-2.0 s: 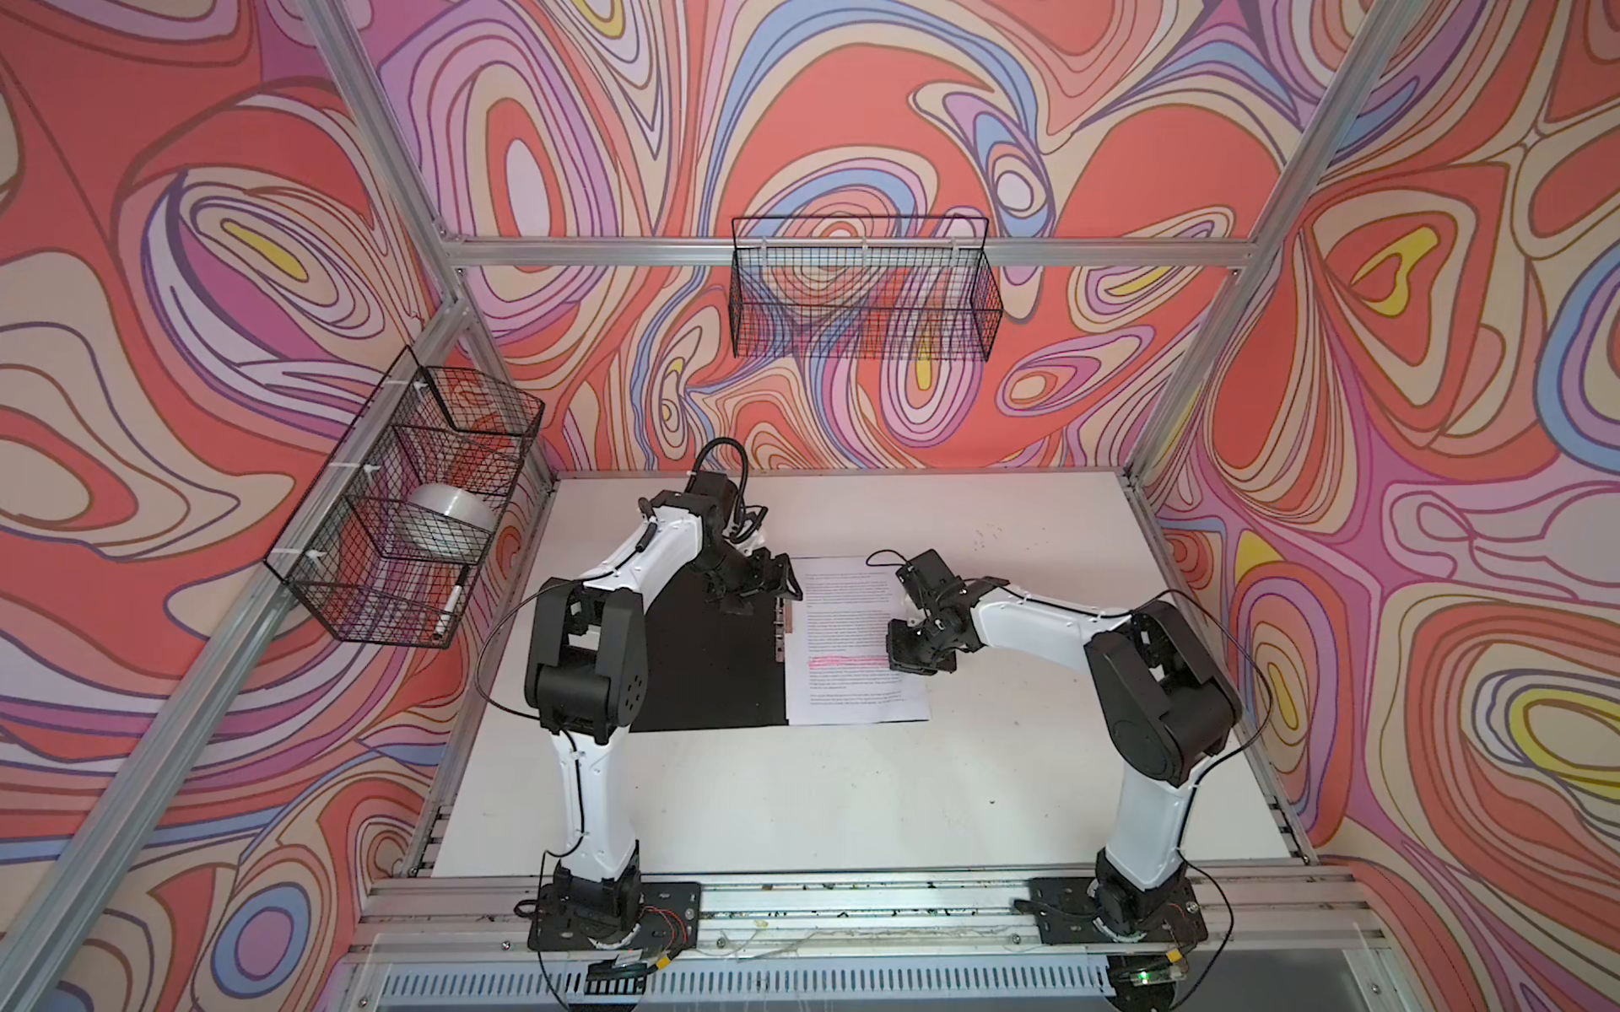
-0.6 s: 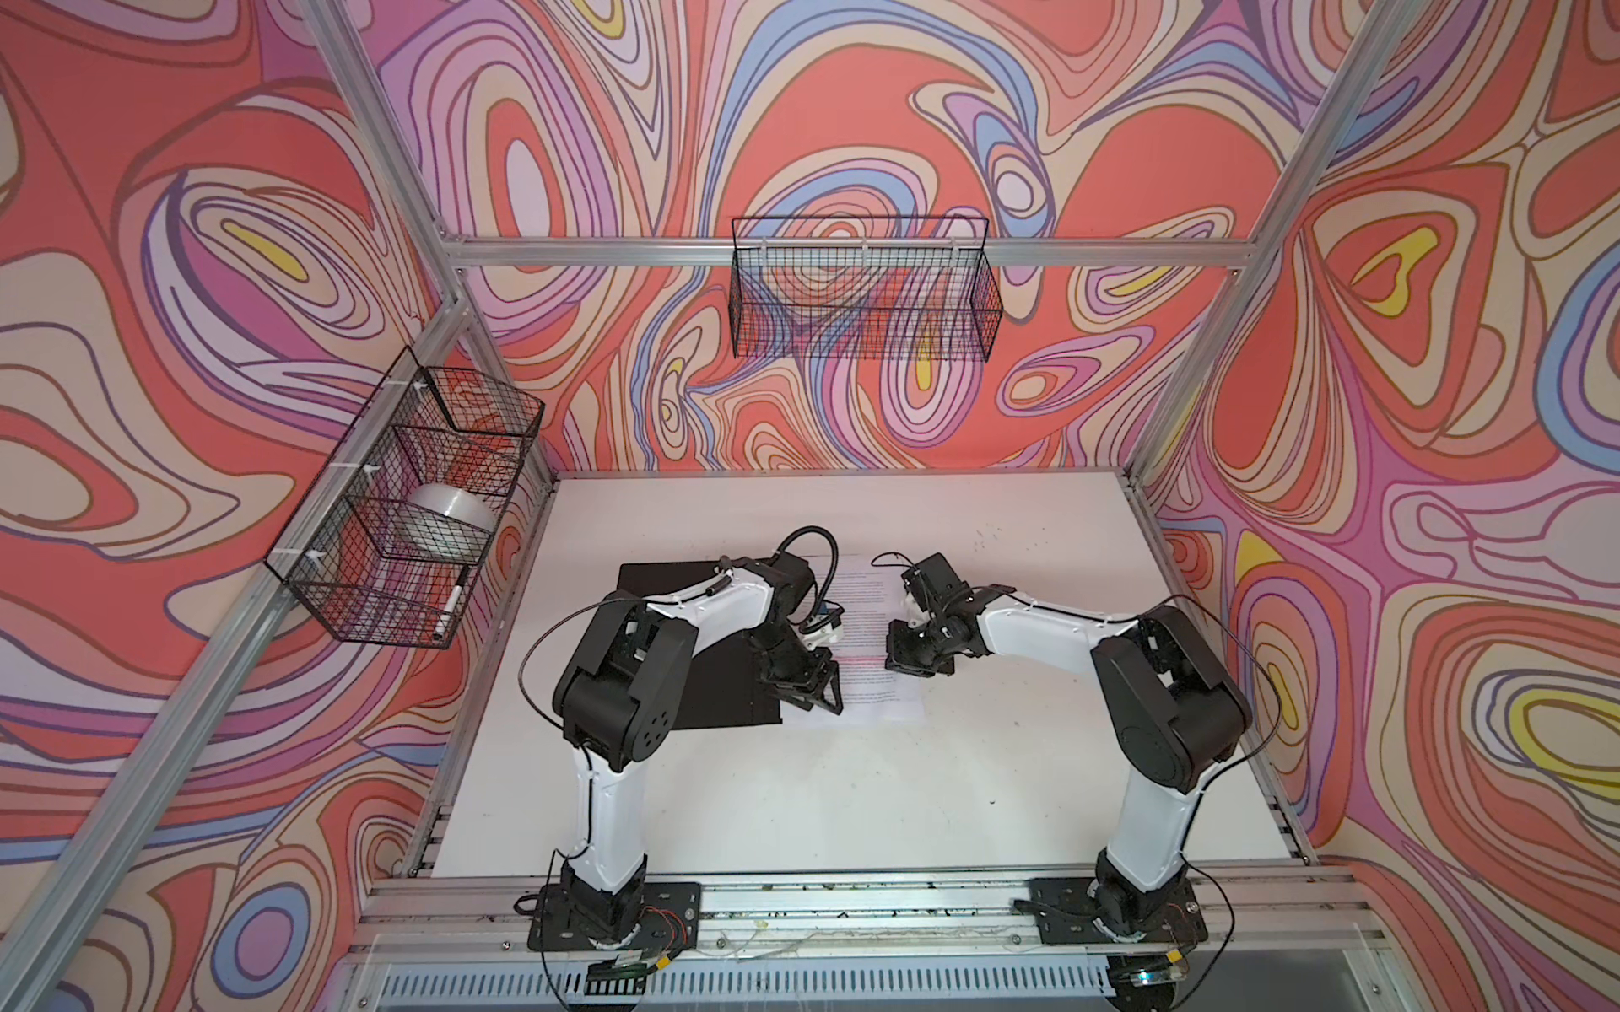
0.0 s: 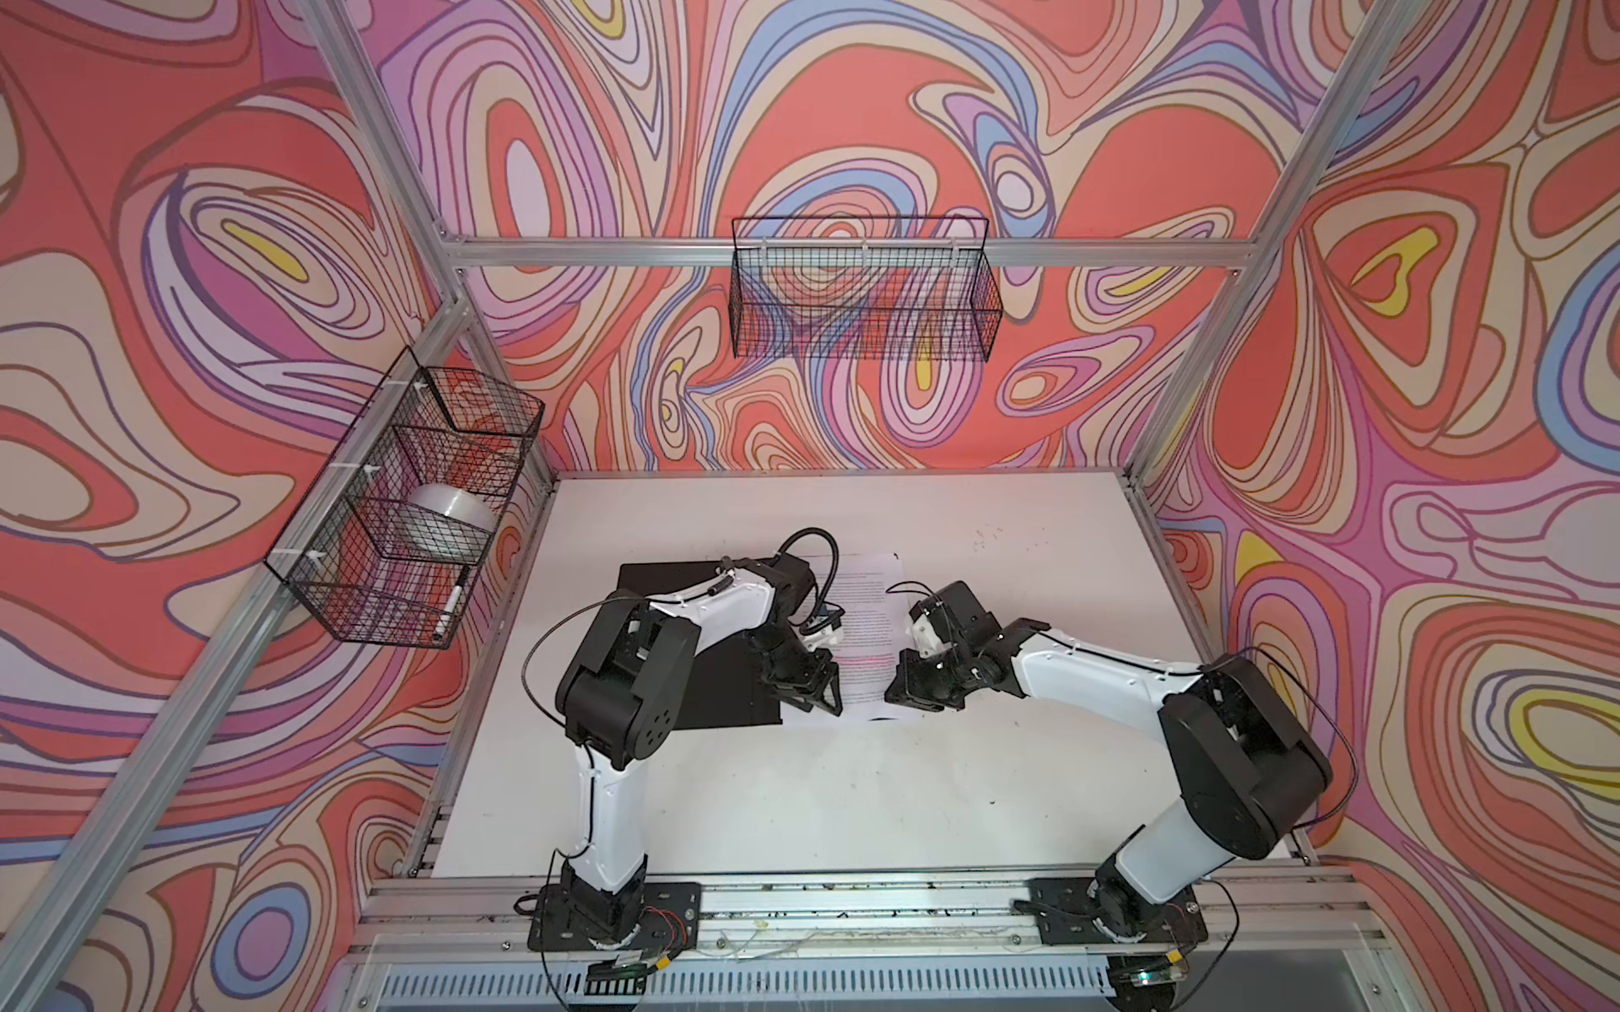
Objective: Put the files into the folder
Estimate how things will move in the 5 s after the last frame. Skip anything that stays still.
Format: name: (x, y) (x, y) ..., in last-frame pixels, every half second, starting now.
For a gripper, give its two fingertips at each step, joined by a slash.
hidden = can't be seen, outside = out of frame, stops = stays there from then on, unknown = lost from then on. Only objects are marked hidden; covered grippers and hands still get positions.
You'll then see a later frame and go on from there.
robot's left gripper: (811, 709)/(838, 712) (810, 689)/(845, 694) (751, 618)/(795, 615) (754, 637)/(798, 630) (765, 637)/(807, 628) (780, 641)/(822, 632) (793, 648)/(834, 638) stops
robot's right gripper: (886, 696)/(891, 698) (885, 706)/(889, 708) (879, 686)/(887, 688) (898, 640)/(909, 644) (921, 626)/(935, 632) (924, 628)/(934, 632) (932, 635)/(943, 639) (933, 643)/(944, 647) stops

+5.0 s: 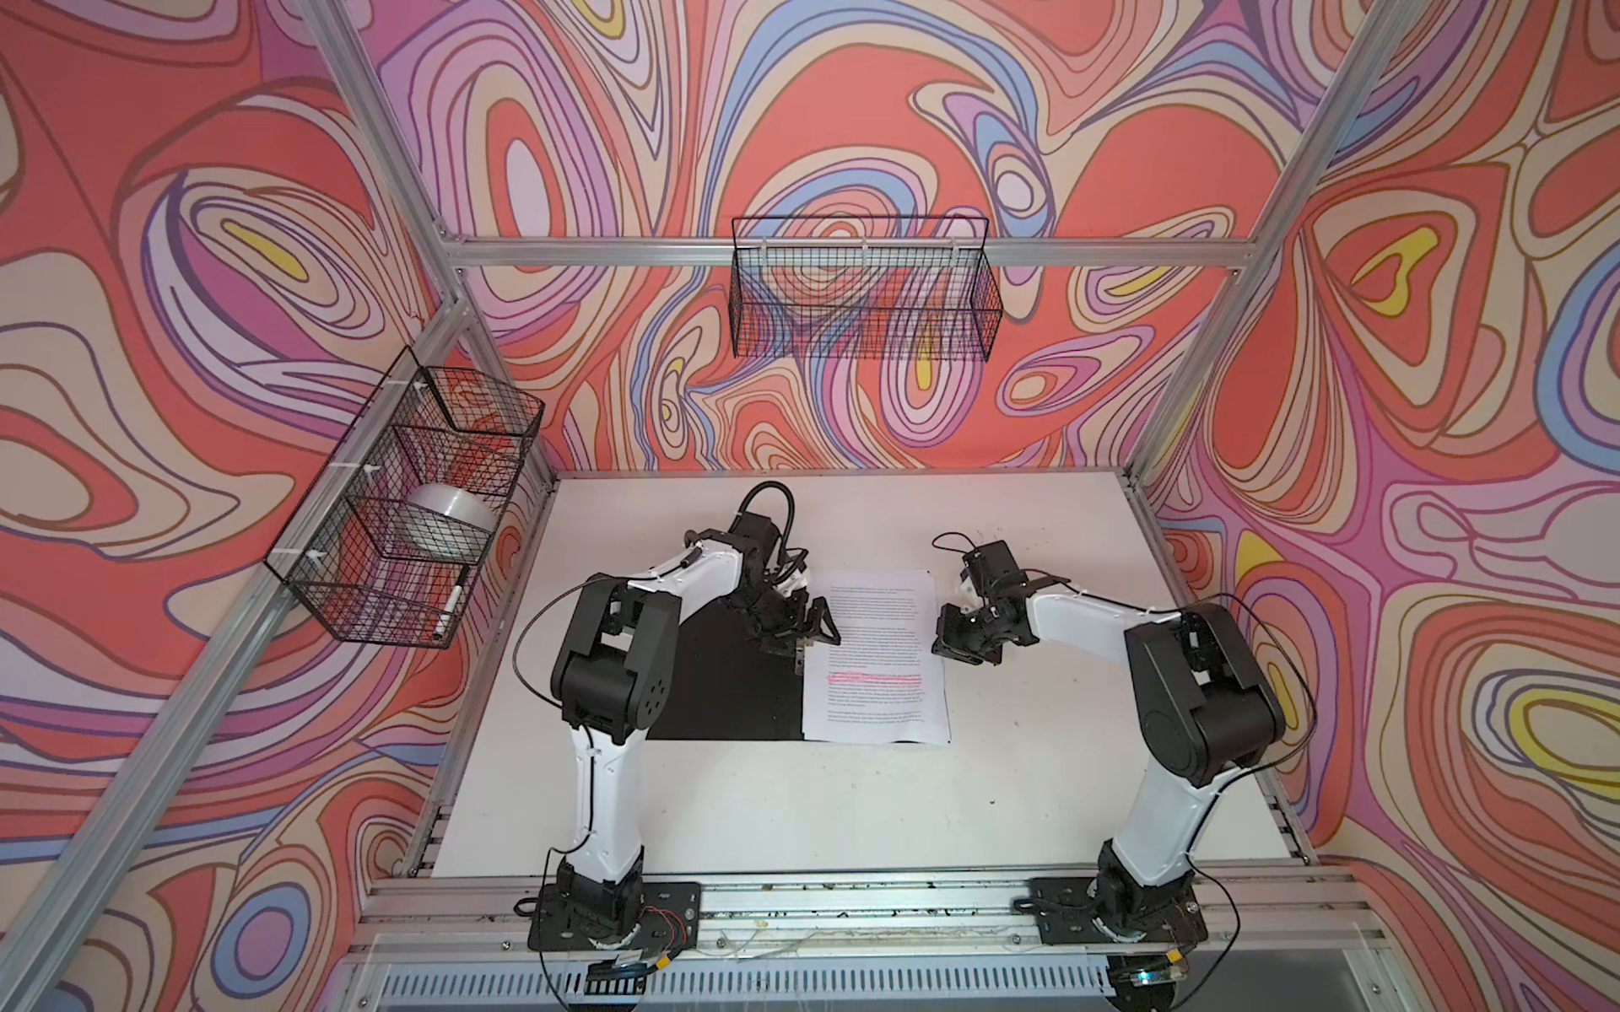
robot's right gripper: (934, 649)/(941, 652) (933, 647)/(942, 650) (931, 637)/(939, 640) (931, 637)/(942, 641) (940, 647)/(949, 650) (937, 653)/(943, 656) (935, 654)/(939, 656) (941, 645)/(951, 648) (944, 697)/(954, 701) stops

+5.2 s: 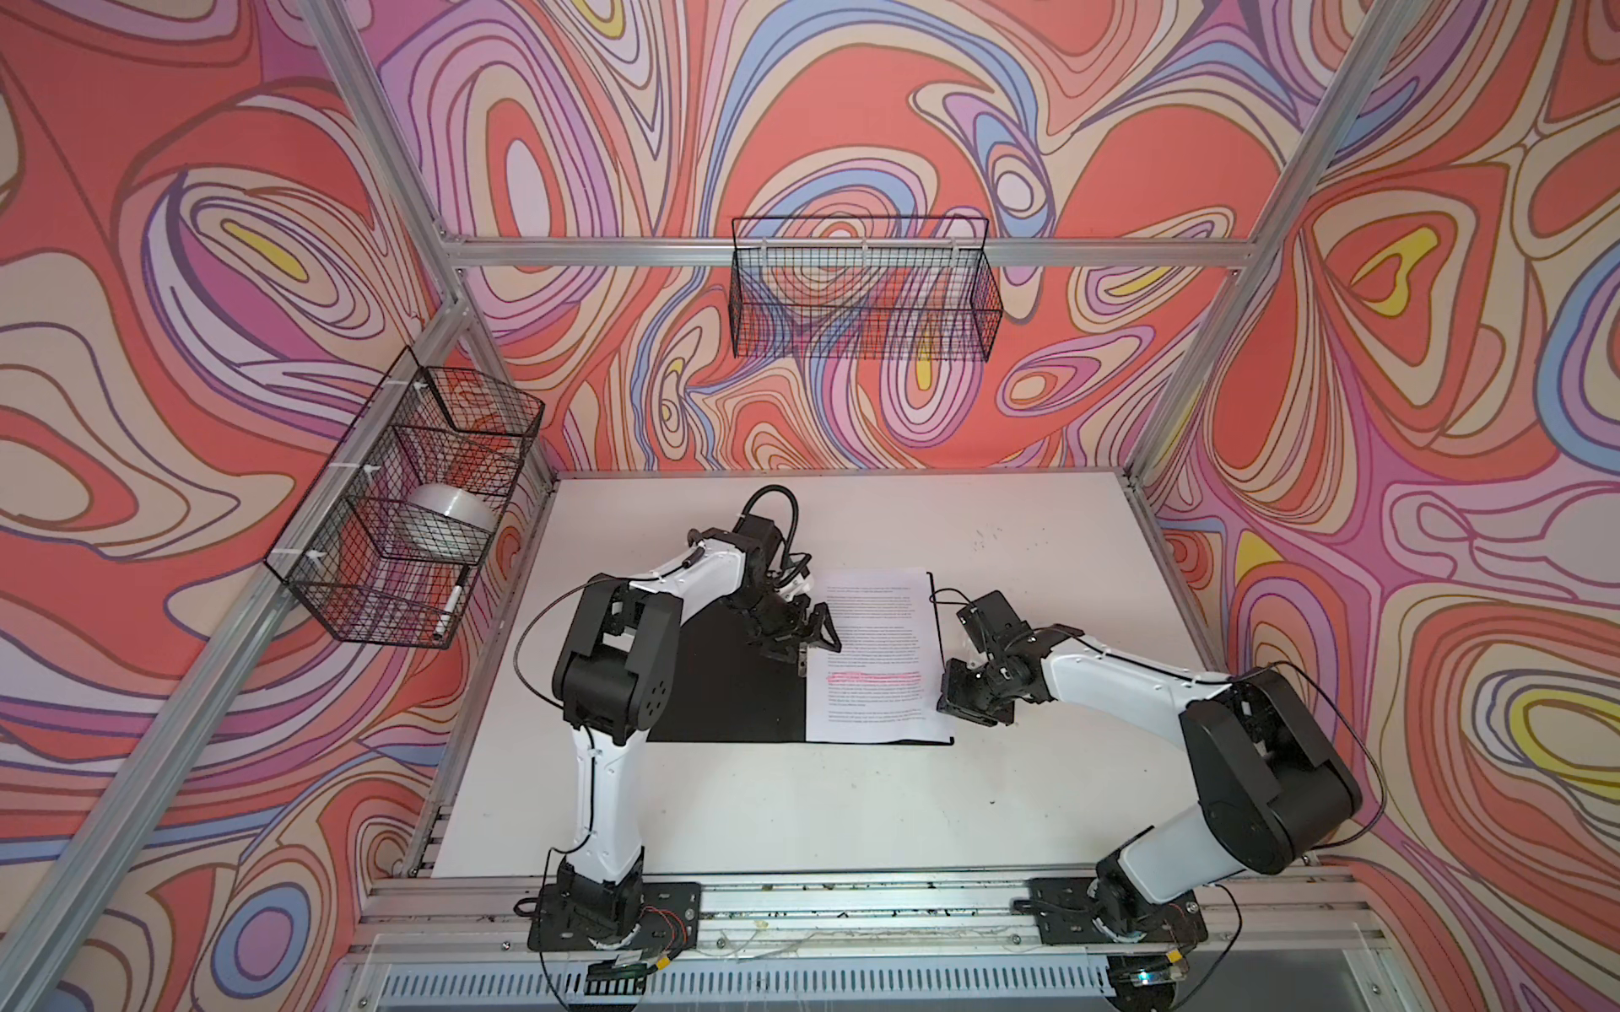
robot's left gripper: (797, 660)/(839, 649) (797, 661)/(838, 651) (797, 662)/(839, 652) (793, 661)/(835, 651) (788, 655)/(830, 646) (787, 655)/(829, 646) (783, 650)/(827, 643) (777, 649)/(822, 645) (769, 671)/(814, 667) (780, 712)/(823, 709) (792, 721)/(834, 720)
robot's right gripper: (938, 707)/(954, 712) (937, 711)/(950, 715) (932, 711)/(942, 715) (940, 702)/(951, 706) (920, 702)/(926, 704) (921, 713)/(928, 715) (918, 694)/(928, 696) (924, 679)/(937, 681) (935, 668)/(951, 672) (947, 683)/(964, 688) (946, 715)/(964, 724)

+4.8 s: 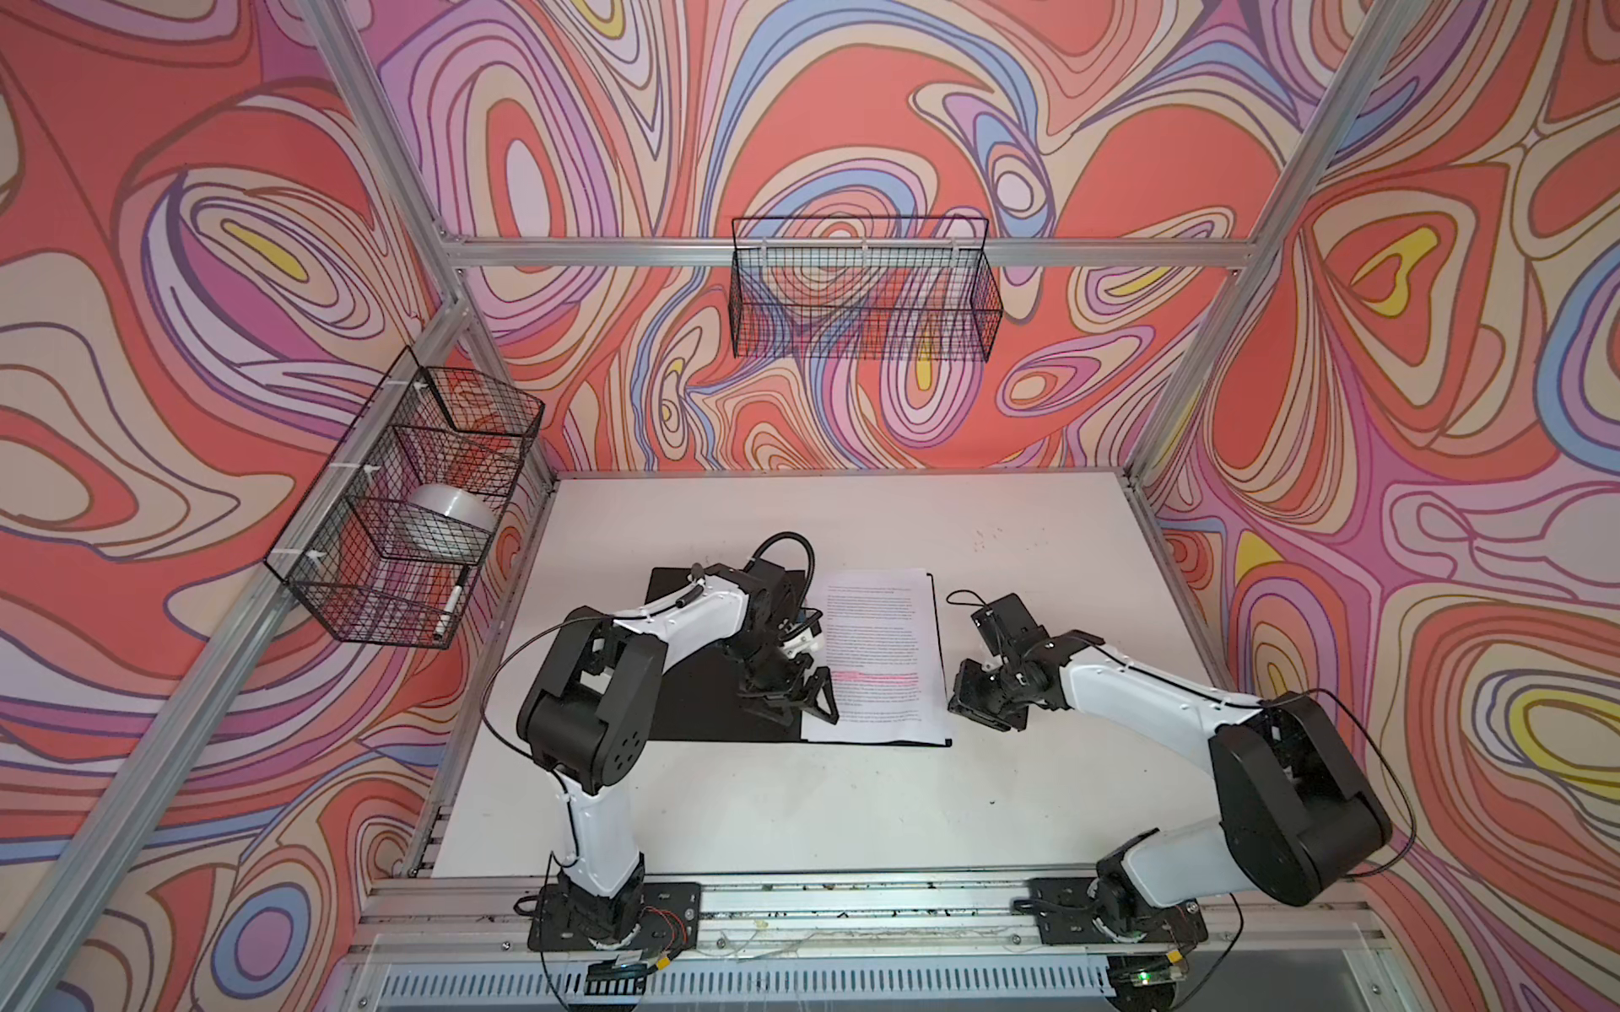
robot's left gripper: (791, 722)/(834, 720) (789, 720)/(832, 720) (789, 722)/(832, 721) (790, 722)/(833, 720) (757, 659)/(799, 681) (793, 676)/(807, 738) (836, 685)/(845, 748) (851, 694)/(855, 757) (865, 680)/(870, 742) stops
robot's right gripper: (950, 706)/(968, 714) (937, 713)/(954, 723) (936, 715)/(950, 723) (937, 721)/(950, 728) (925, 620)/(938, 623) (910, 564)/(920, 566) stops

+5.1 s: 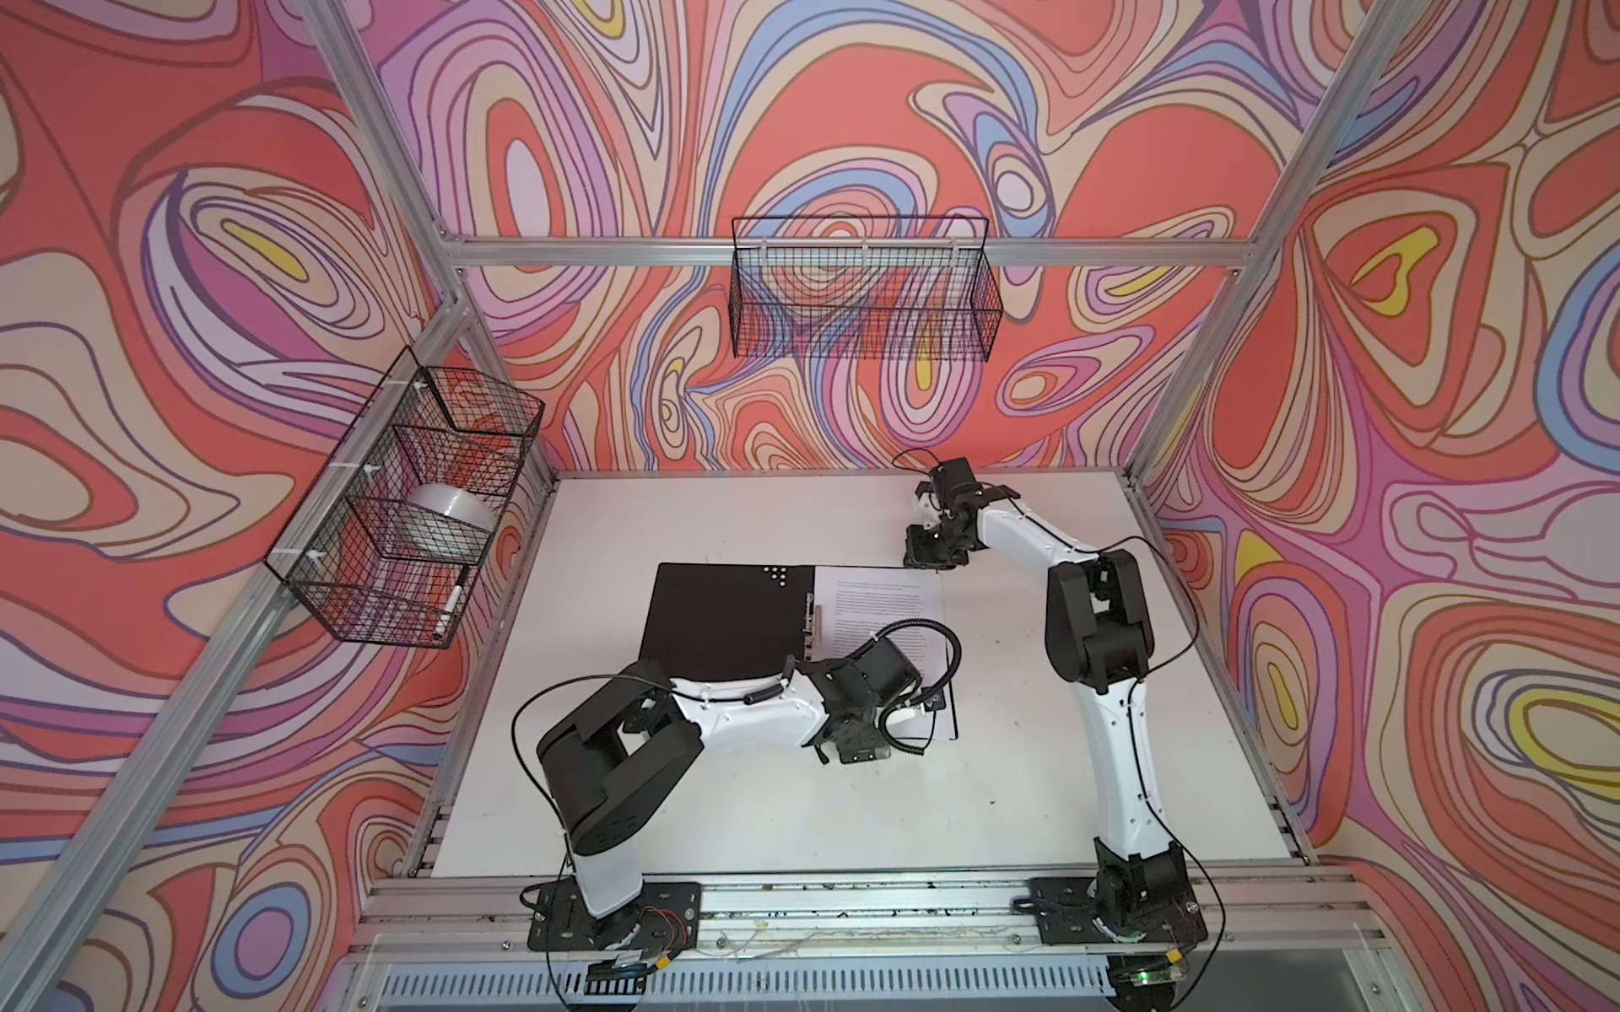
robot's left gripper: (863, 678)/(872, 739) (849, 682)/(864, 745) (787, 627)/(828, 674) (757, 597)/(810, 621) (763, 604)/(815, 629) (764, 607)/(815, 632) (762, 607)/(814, 631) (773, 597)/(824, 618) (792, 600)/(841, 612) (791, 595)/(836, 597) (790, 592)/(830, 589)
robot's right gripper: (906, 562)/(919, 563) (934, 540)/(945, 541) (934, 664)/(940, 665) (949, 708)/(961, 712) (941, 640)/(956, 646) (928, 622)/(944, 628) (930, 626)/(946, 630) (943, 602)/(954, 605) (962, 668)/(971, 672) stops

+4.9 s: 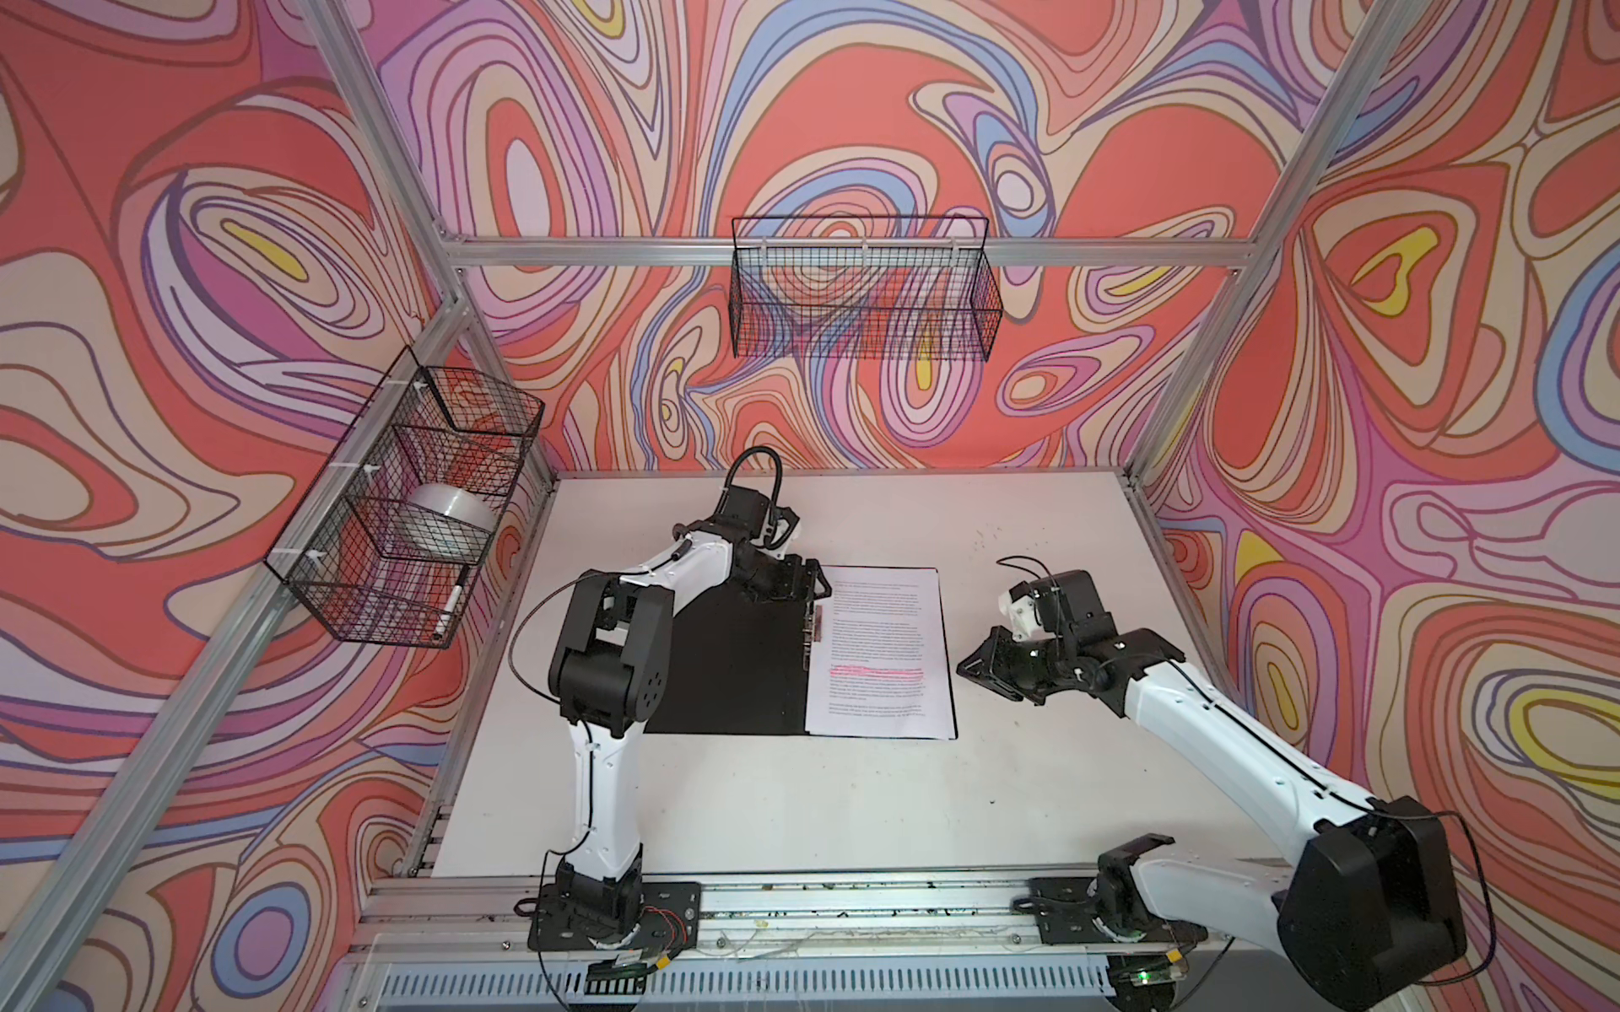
robot's left gripper: (789, 595)/(829, 593) (795, 591)/(832, 585) (807, 601)/(839, 591) (815, 602)/(844, 588) (820, 596)/(846, 580) (754, 591)/(793, 592) (671, 653)/(717, 654) (624, 657)/(678, 651) (624, 675)/(673, 666) (634, 688)/(680, 677) (658, 698)/(702, 689)
robot's right gripper: (958, 669)/(966, 673) (955, 670)/(962, 675) (952, 666)/(959, 670) (951, 664)/(958, 668) (949, 654)/(956, 657) (917, 621)/(925, 623) (824, 631)/(834, 630) (829, 632)/(840, 633) (819, 618)/(830, 619) stops

